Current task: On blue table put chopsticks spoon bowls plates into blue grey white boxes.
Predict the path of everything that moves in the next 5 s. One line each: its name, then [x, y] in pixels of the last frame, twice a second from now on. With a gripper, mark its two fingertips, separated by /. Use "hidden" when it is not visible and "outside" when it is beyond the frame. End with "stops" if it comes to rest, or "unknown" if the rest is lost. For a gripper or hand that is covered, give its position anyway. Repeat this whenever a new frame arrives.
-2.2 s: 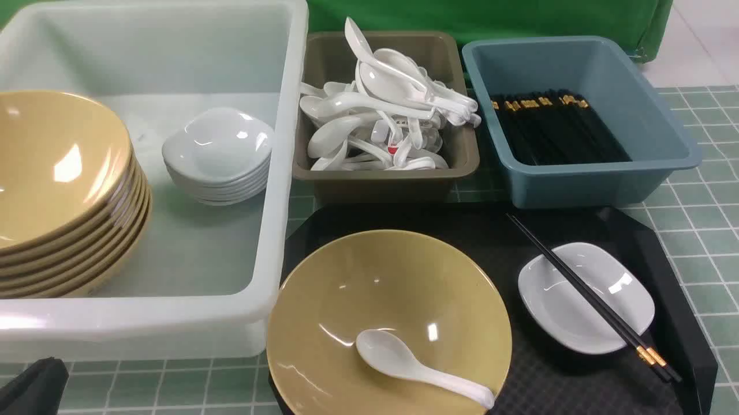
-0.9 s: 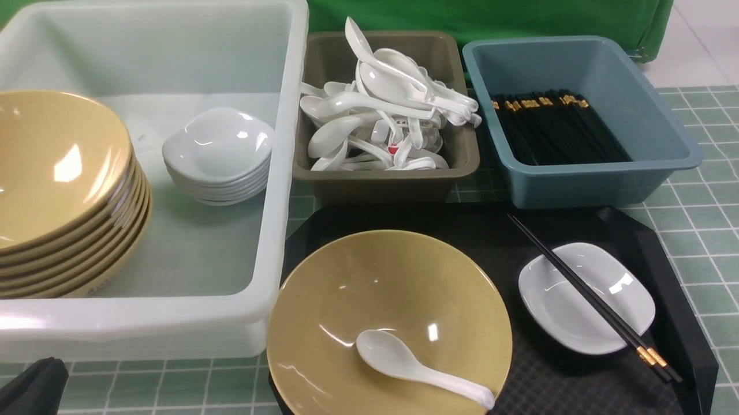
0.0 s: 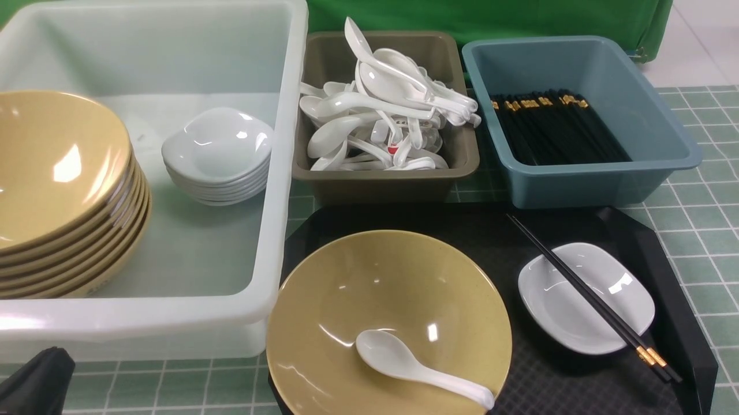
black chopsticks with gold bands: [595, 299] [595, 299] [595, 299] [595, 299] [594, 299] [598, 284] [612, 206] [578, 163] [551, 129] stops
white soup spoon: [418, 368] [418, 368] [418, 368] [418, 368] [418, 368] [418, 368] [418, 368] [418, 368] [418, 368] [418, 368] [411, 329]
robot's left gripper: [58, 365]/[58, 365] [72, 339]/[72, 339] [55, 271]/[55, 271] [143, 259]/[143, 259] [331, 271]/[331, 271] [340, 255]/[340, 255] [418, 140]/[418, 140] [424, 52]/[424, 52] [281, 155]/[281, 155] [238, 288]/[238, 288] [255, 259]/[255, 259]
robot's right gripper: outside outside outside [678, 282]/[681, 280] [570, 294]/[603, 270] [579, 314]/[590, 307] [594, 154]/[608, 148] [554, 69]/[574, 67] [498, 123]/[539, 101] [416, 366]/[441, 315] [427, 396]/[437, 371]

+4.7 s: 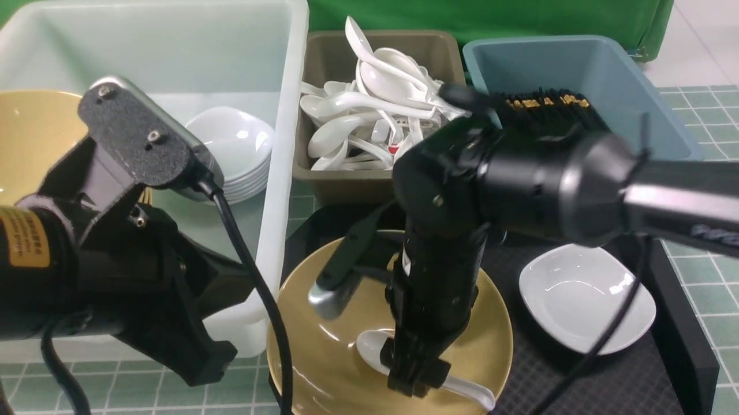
white soup spoon: [418, 368] [406, 303] [390, 21] [380, 53] [376, 66] [376, 66] [376, 66] hidden hidden [376, 66] [376, 66]
large tan bowl: [389, 329] [391, 330] [391, 330] [391, 330] [391, 330] [393, 331] [402, 267] [138, 131] [35, 141] [23, 160] [23, 160]
robot's left gripper: [242, 281]/[242, 281] [209, 201]/[209, 201] [170, 124]/[170, 124] [207, 168]/[211, 169] [348, 181]/[382, 208] [368, 254]/[388, 277] [368, 216]/[370, 217] outside outside outside [291, 124]/[340, 139]
robot's right gripper: [411, 391]/[434, 340] [410, 342]/[418, 324] [368, 46]/[383, 37] [379, 22]/outside [475, 25]/[478, 23] [553, 132]/[556, 130] [528, 109]/[531, 105] [333, 102]/[335, 97] [319, 154]/[321, 148] [389, 108]/[391, 103] [645, 170]/[648, 166]

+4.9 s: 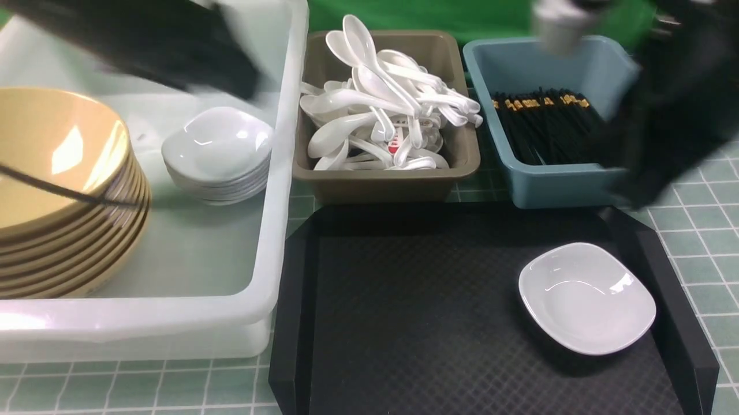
small white dish: [587, 297] [587, 297] [443, 192] [299, 86] [148, 54] [217, 129] [217, 142] stops
robot's left gripper: [189, 77]/[242, 84] [487, 237]/[528, 263] [543, 287]/[552, 291] [416, 66]/[417, 67] [102, 28]/[103, 28] [181, 113]/[182, 113] [151, 56]/[189, 62] [51, 26]/[53, 26] [9, 296]/[10, 296] outside outside
robot's right gripper: [587, 155]/[590, 150] outside outside [598, 145]/[602, 141] [406, 138]/[409, 133] [419, 134]/[422, 129] [433, 136]/[436, 131] [527, 196]/[530, 190] [608, 275]/[612, 269] [628, 254]/[631, 248] [627, 286]/[630, 280]

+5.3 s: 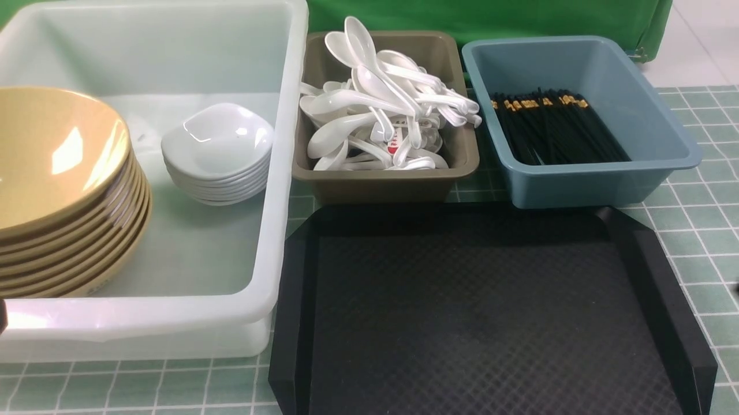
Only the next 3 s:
robot's left gripper: outside outside outside outside [31, 356]/[31, 356] [44, 374]/[44, 374] [44, 374]/[44, 374]

